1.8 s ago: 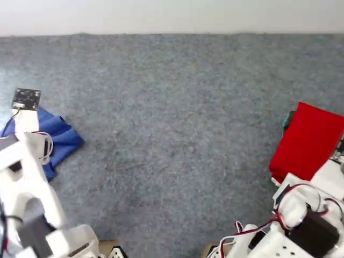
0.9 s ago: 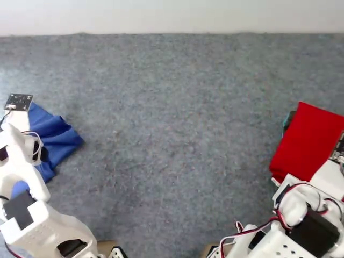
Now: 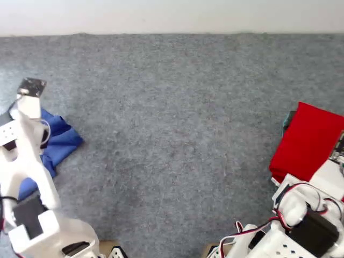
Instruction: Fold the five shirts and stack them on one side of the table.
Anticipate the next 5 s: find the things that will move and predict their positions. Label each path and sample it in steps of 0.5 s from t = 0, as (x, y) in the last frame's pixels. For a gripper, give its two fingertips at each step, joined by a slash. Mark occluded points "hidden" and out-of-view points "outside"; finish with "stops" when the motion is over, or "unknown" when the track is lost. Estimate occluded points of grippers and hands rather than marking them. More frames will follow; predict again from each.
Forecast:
blue T-shirt: (38, 147) (38, 147) (37, 146) (80, 109) (115, 100) (135, 131) (156, 163) (164, 176) (164, 176) (164, 176) (151, 174)
left gripper: (43, 146)/(30, 139) (49, 163)/(27, 152) (44, 161)/(39, 156) (77, 106)/(72, 103) (102, 85)/(95, 81) (115, 117)/(102, 107) (128, 149)/(109, 134) (149, 162)/(131, 144) (184, 163)/(166, 142) (177, 160)/(169, 152) (141, 151)/(128, 143)
right gripper: (292, 196)/(301, 202) (292, 196)/(301, 202) (292, 196)/(301, 202) (292, 196)/(301, 202) (284, 193)/(294, 198) (266, 187)/(277, 189) (248, 180)/(259, 179) (256, 184)/(267, 184) (273, 191)/(284, 191) stops

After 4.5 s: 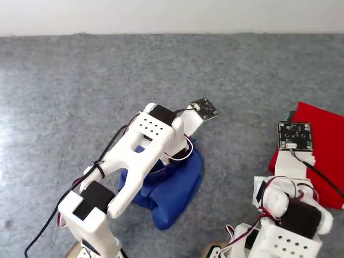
blue T-shirt: (164, 176) (151, 174) (138, 173) (125, 171) stops
left gripper: (177, 160)/(169, 152) (141, 151)/(128, 143) (104, 143)/(87, 134) (68, 135)/(45, 125) (91, 165)/(76, 155) (74, 172)/(62, 162) (66, 166)/(46, 152) (92, 198)/(71, 178) (94, 196)/(74, 176) (96, 193)/(76, 174) (95, 188)/(78, 173)

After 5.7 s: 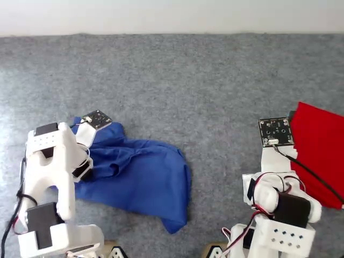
blue T-shirt: (123, 172) (115, 175) (107, 177) (98, 180) (98, 181) (98, 181) (101, 178) (113, 166) (123, 166) stops
left gripper: (88, 178)/(83, 174) (62, 174)/(57, 171) (36, 169)/(31, 168) (10, 164)/(5, 165) (13, 167)/(8, 167) (13, 167)/(8, 167) (17, 163)/(12, 163) (39, 145)/(33, 144) (60, 139)/(55, 138) (60, 141)/(55, 140) (61, 144)/(55, 142)
right gripper: (262, 189)/(273, 188) (239, 178)/(251, 173) (216, 166)/(229, 159) (192, 154)/(207, 144) (148, 177)/(157, 164) (139, 193)/(148, 178) (152, 181)/(156, 176) (180, 150)/(186, 144) (191, 140)/(205, 130) (186, 143)/(197, 135) (182, 145)/(188, 140)

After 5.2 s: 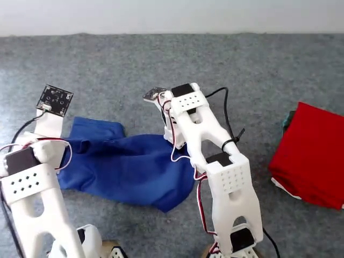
blue T-shirt: (121, 166) (120, 148) (132, 99) (141, 107) (148, 130) (154, 138) (158, 124) (158, 137) (158, 153) (159, 160) (160, 163)
left gripper: (61, 145)/(55, 143) (49, 118)/(43, 116) (19, 48)/(12, 48) (29, 44)/(23, 43) (51, 58)/(45, 55) (71, 60)/(66, 57) (90, 46)/(85, 43) (85, 80)/(80, 76) (82, 123)/(77, 119) (91, 178)/(86, 174) (95, 200)/(89, 195)
right gripper: (180, 146)/(185, 142) (197, 114)/(201, 110) (246, 66)/(252, 62) (255, 70)/(261, 66) (254, 88)/(258, 83) (249, 87)/(253, 82) (240, 58)/(244, 54) (240, 78)/(243, 74) (239, 119)/(242, 114) (242, 141)/(246, 137) (246, 149)/(249, 145)

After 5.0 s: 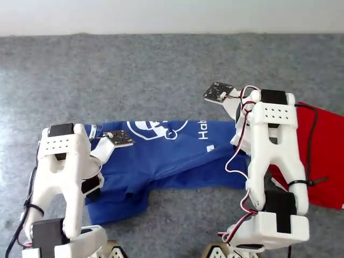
left gripper: (95, 200)/(89, 195) (97, 210)/(80, 187) (82, 182)/(62, 161) (74, 179)/(55, 160) (70, 177)/(53, 159) (70, 173)/(52, 158) (101, 168)/(81, 159) (102, 169)/(83, 162) (89, 164)/(70, 157) outside outside
right gripper: (246, 149)/(249, 145) (247, 154)/(261, 138) (248, 145)/(263, 129) (225, 165)/(236, 151) (217, 163)/(228, 149) (225, 170)/(234, 157) (226, 139)/(238, 132) (229, 126)/(243, 120) (214, 127)/(228, 119) (154, 165)/(162, 153) (104, 211)/(109, 196)

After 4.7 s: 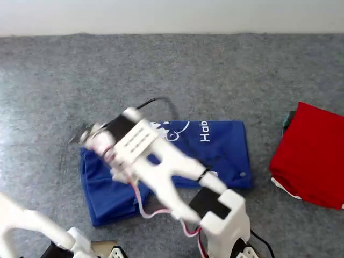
blue T-shirt: (161, 163) (161, 163) (161, 163) (160, 163) (163, 160) (165, 156) stops
right gripper: (130, 180)/(135, 167) (104, 217)/(108, 202) (103, 221)/(107, 210) (103, 211)/(106, 205) (109, 178)/(112, 173) (115, 144)/(119, 140) (105, 149)/(115, 137) (131, 147)/(144, 136) (167, 142)/(182, 133) (203, 137)/(221, 131) (225, 148)/(243, 145)

